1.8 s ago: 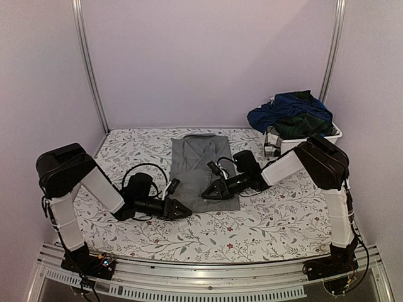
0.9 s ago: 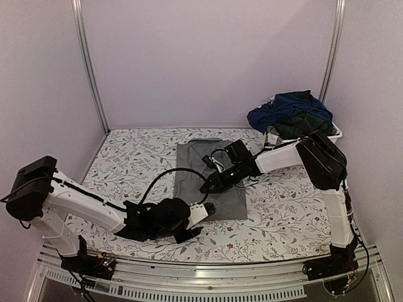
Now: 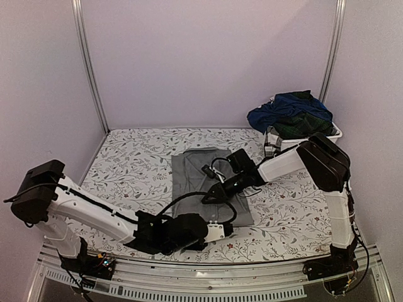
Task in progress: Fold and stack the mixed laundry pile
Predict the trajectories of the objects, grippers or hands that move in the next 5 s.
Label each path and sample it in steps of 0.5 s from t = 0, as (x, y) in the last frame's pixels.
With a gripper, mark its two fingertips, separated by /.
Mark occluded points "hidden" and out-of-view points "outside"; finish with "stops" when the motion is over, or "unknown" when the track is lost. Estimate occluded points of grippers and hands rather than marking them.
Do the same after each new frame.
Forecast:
gray button-up shirt: (210, 189) (217, 205) (216, 219) (216, 223) (215, 217) (212, 210) (210, 205) (210, 205) (208, 206) (208, 205) (202, 201)
robot's left gripper: (209, 225)/(209, 225) (211, 237)/(211, 237) (211, 222)/(211, 222) (207, 211)/(207, 211) (205, 198)/(205, 198) (200, 186)/(200, 186) (201, 180)/(201, 180) (198, 180)/(200, 185) (161, 149)/(171, 153) (164, 183)/(174, 183) (171, 180)/(171, 180)
robot's right gripper: (203, 202)/(205, 201) (206, 197)/(210, 196) (199, 224)/(201, 222) (205, 209)/(209, 206) (206, 182)/(210, 180) (208, 192)/(210, 190) (208, 193)/(211, 191) (232, 167)/(241, 166) (242, 171)/(247, 171) (224, 189)/(229, 188) (218, 183)/(225, 182)

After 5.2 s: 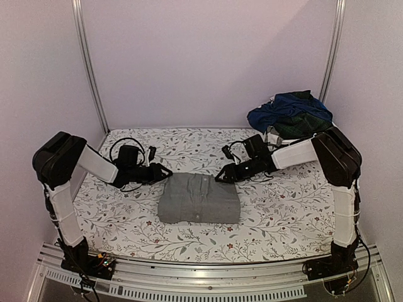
robot's left gripper: (166, 176)/(171, 173) (170, 162)/(180, 160) (178, 205)/(189, 198) (172, 198)/(184, 191) (182, 172)/(193, 165) (164, 184)/(175, 175) (160, 189)/(171, 184) (169, 184)/(178, 182) (175, 185)/(182, 183) (175, 173)/(175, 173) (164, 190)/(164, 190)
robot's right gripper: (217, 179)/(224, 178) (206, 173)/(213, 172) (199, 211)/(208, 216) (209, 209)/(215, 215) (202, 167)/(207, 171) (206, 178)/(211, 180) (217, 178)/(225, 176) (239, 181)/(247, 182) (232, 183)/(237, 186) (229, 179)/(229, 179) (222, 185)/(222, 186)

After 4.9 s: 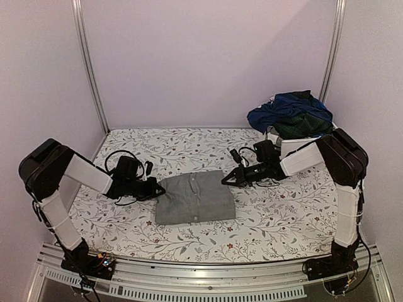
robot's left gripper: (163, 191)/(163, 191) (155, 183)/(165, 178) (179, 185)/(185, 184) (164, 200)/(170, 196) (193, 175)/(202, 183) (218, 208)/(220, 217) (226, 212)/(227, 219) (230, 217)/(231, 224) (229, 216)/(229, 216) (230, 212)/(230, 212) (230, 216)/(230, 216)
robot's right gripper: (222, 183)/(222, 183) (223, 178)/(229, 180) (194, 185)/(198, 186) (208, 204)/(212, 206) (237, 180)/(241, 185) (240, 189)/(245, 194) (241, 193)/(247, 200) (242, 195)/(248, 202) (234, 198)/(243, 208) (222, 197)/(228, 208) (213, 192)/(216, 203)

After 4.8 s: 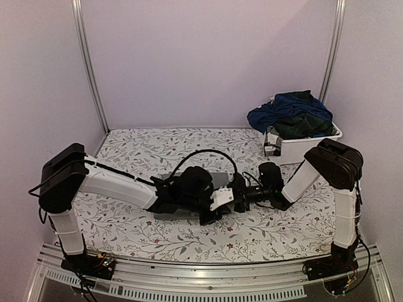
gray button-up shirt: (193, 196) (195, 198) (201, 195) (218, 178) (226, 170) (206, 192) (197, 210) (196, 209) (197, 211) (197, 221) (196, 227)
robot's left gripper: (230, 213)/(230, 213) (230, 218)/(230, 218) (201, 183)/(210, 201) (154, 153)/(171, 161) (129, 147)/(147, 148) (121, 161)/(137, 156) (137, 180)/(150, 177) (148, 198)/(159, 194) (166, 194)/(172, 192) (187, 173)/(193, 172) (159, 198)/(168, 196)
robot's right gripper: (217, 194)/(221, 206) (212, 194)/(213, 199) (215, 191)/(216, 192) (241, 144)/(242, 144) (202, 193)/(202, 192) (197, 224)/(197, 215) (182, 188)/(198, 162) (206, 189)/(215, 181) (194, 210)/(199, 205) (194, 226)/(202, 220) (215, 196)/(223, 192)

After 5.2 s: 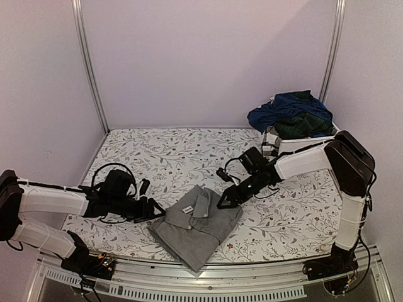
gray button-up shirt: (196, 227) (181, 230) (181, 230) (181, 230) (181, 230) (182, 228) (183, 227) (183, 226) (182, 222) stops
robot's left gripper: (156, 217)/(165, 214) (161, 199)/(165, 198) (188, 173)/(195, 174) (206, 207)/(212, 210) (212, 210)/(212, 210) (202, 187)/(203, 188) (159, 185)/(169, 185) (149, 205)/(155, 203) (150, 196)/(150, 196) (146, 204)/(148, 203) (146, 202)/(147, 201)
robot's right gripper: (218, 208)/(225, 204) (220, 240)/(225, 236) (224, 214)/(230, 212) (221, 217)/(226, 216) (220, 218)/(224, 218) (220, 217)/(222, 217) (221, 214)/(227, 214) (212, 207)/(217, 206) (213, 195)/(213, 195) (215, 203)/(221, 200) (216, 200)/(216, 200)

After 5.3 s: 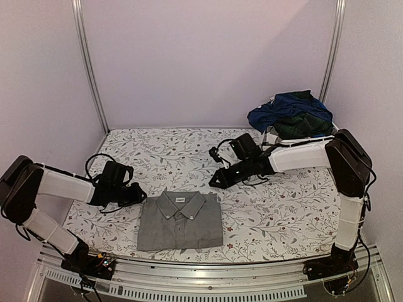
gray button-up shirt: (181, 221) (181, 221) (190, 218) (242, 202) (246, 203) (260, 204) (264, 206) (271, 206) (284, 201) (301, 196) (309, 194)
robot's left gripper: (142, 197)/(146, 196) (130, 189)/(147, 182) (130, 186)/(148, 179) (135, 185)/(153, 178) (137, 182)/(155, 176) (138, 181)/(155, 175) (139, 180)/(156, 173) (137, 177)/(154, 170) stops
robot's right gripper: (210, 185)/(213, 184) (178, 207)/(191, 197) (181, 221)/(196, 210) (235, 200)/(252, 188) (208, 222)/(225, 215) (246, 226)/(264, 224) (206, 220)/(222, 215) (210, 220)/(226, 217) (234, 202)/(250, 202) (255, 194)/(271, 195) (257, 192)/(273, 191)

